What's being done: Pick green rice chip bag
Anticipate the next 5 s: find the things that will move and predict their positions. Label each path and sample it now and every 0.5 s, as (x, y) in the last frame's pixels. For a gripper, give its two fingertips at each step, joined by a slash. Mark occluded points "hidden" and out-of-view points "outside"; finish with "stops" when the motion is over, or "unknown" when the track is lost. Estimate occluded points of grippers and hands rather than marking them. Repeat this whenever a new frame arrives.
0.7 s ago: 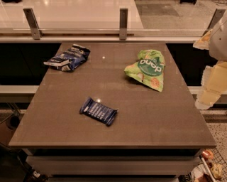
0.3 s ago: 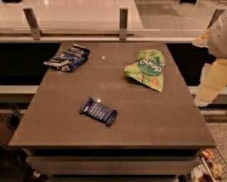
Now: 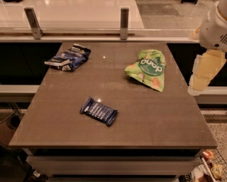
robot gripper: (193, 93)/(190, 38) (186, 79)/(185, 34) (177, 73)/(177, 34) (166, 71)/(167, 37) (158, 73)/(158, 43) (153, 76)/(155, 47) (151, 78)/(153, 49) (150, 77)/(152, 51) (150, 77)/(151, 52) stops

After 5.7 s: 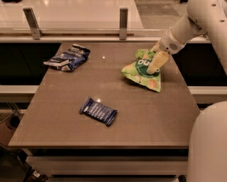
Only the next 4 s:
green rice chip bag: (145, 70) (143, 70) (140, 69) (138, 66) (139, 59) (140, 52) (139, 45) (138, 38) (135, 25)
robot gripper: (149, 72)/(149, 53) (148, 68)/(148, 52) (146, 62)/(145, 50) (143, 55)/(142, 47) (143, 46)/(141, 40) (143, 37)/(142, 33) (144, 30)/(143, 26) (143, 21)/(142, 17) (140, 8)/(139, 4)

